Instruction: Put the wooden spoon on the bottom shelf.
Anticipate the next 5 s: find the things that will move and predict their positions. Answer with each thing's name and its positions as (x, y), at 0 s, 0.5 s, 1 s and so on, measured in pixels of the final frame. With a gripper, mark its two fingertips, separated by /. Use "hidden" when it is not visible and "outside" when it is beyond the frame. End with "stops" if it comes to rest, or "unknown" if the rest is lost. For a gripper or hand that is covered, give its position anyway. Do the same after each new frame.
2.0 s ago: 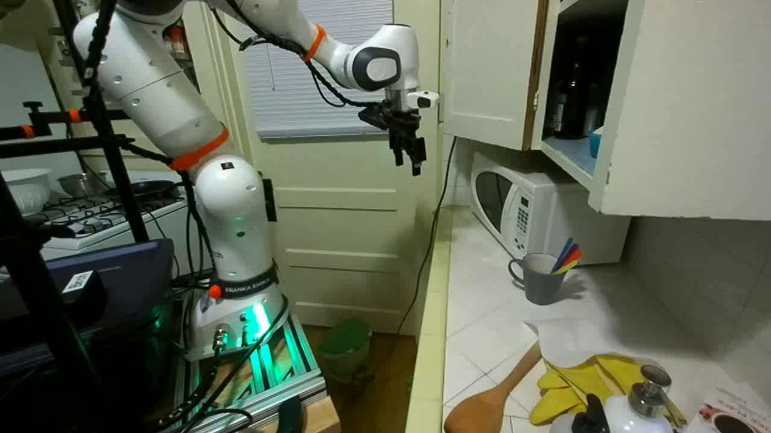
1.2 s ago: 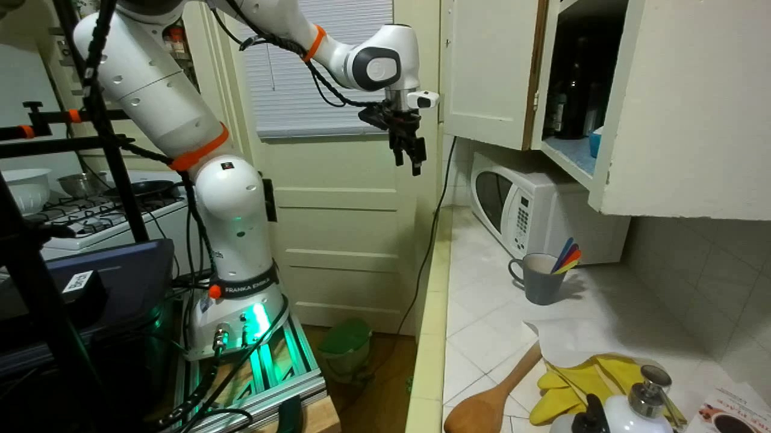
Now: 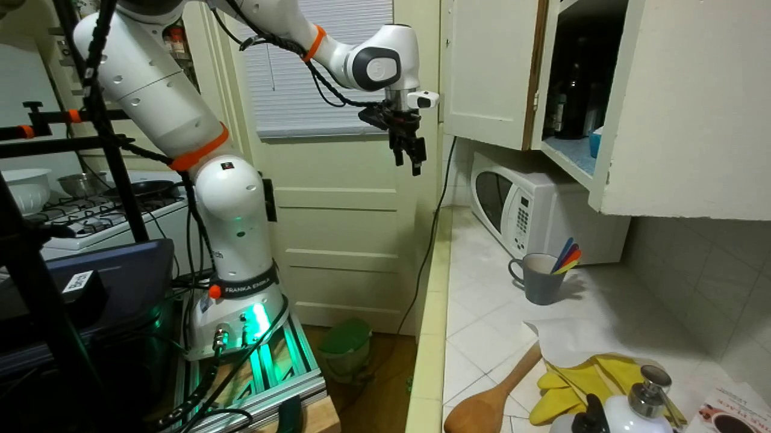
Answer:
wooden spoon: (489, 396) (489, 396) (489, 396) (489, 396) (489, 396) (489, 396) (489, 396) (489, 396) (489, 396) (478, 388) (460, 375)
gripper: (417, 175)/(401, 166) (439, 185)/(420, 180) (459, 236)/(434, 231) (461, 267)/(438, 259) (468, 299)/(440, 287) (483, 350)/(448, 330) (492, 354)/(456, 333) (522, 370)/(481, 347) (537, 383)/(501, 362) (530, 376)/(518, 369) (503, 354)/(492, 349)

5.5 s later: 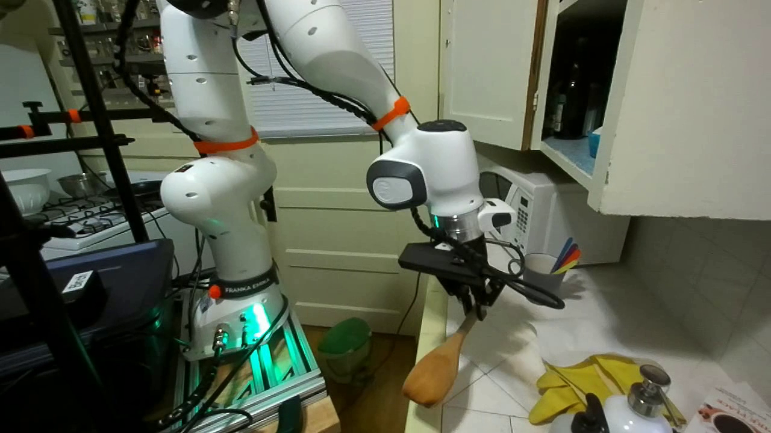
wooden spoon: (441, 361) (463, 293) (459, 291) (465, 271) (469, 253) (468, 253) (485, 234) (513, 197) (542, 139) (559, 120) (579, 124)
gripper: (482, 315)/(470, 312) (499, 240)/(487, 240) (495, 234)/(484, 234) (497, 215)/(485, 216) (496, 197)/(485, 198) (495, 197)/(484, 199) (496, 197)/(485, 199) (527, 133)/(516, 140) (537, 84)/(526, 93) (547, 69)/(537, 79) (567, 85)/(558, 95)

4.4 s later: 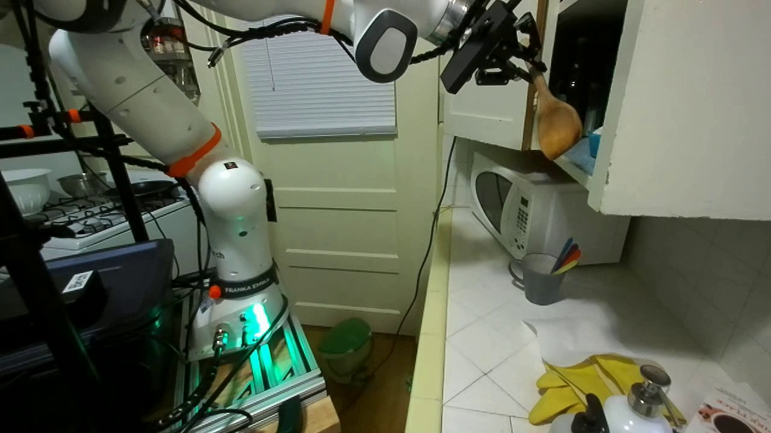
wooden spoon: (555, 119) (575, 123) (592, 129) (603, 135) (612, 142) (613, 143) (605, 148) (607, 147) (608, 149) (601, 158) (595, 166)
gripper: (543, 69)/(533, 79) (564, 82)/(554, 92) (578, 84)/(570, 95) (586, 101)/(578, 112) (603, 109)/(595, 119) (614, 101)/(595, 126) (618, 88)/(586, 130) (616, 90)/(590, 125) (606, 97)/(598, 108) (583, 112)/(583, 112) (572, 120)/(572, 120)

